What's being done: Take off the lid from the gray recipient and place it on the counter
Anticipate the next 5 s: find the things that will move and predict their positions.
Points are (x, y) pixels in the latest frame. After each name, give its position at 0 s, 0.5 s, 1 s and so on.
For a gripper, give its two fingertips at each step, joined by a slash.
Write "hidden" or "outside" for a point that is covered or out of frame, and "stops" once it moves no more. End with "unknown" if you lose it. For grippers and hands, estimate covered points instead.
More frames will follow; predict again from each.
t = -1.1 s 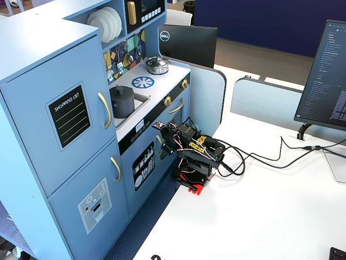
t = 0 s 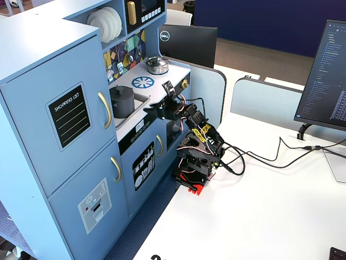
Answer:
round gray lid with knob: (121, 93) (121, 93) (121, 93) (121, 93) (121, 93) (121, 89) (141, 78) (153, 79) (152, 86) stops
black robot gripper: (143, 109)/(150, 105) (132, 103)/(141, 97) (121, 96)/(132, 89) (115, 94)/(123, 86) (114, 94)/(117, 88) (115, 88)/(118, 84) (136, 76)/(139, 74) (149, 77)/(152, 76) (147, 84)/(152, 82) (145, 83)/(153, 82) (145, 89)/(155, 89)

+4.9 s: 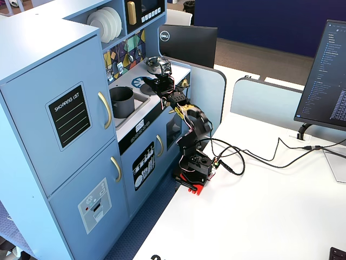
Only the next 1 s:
black robot gripper: (142, 78)/(154, 80) (156, 134)/(159, 128) (164, 159)/(165, 158)

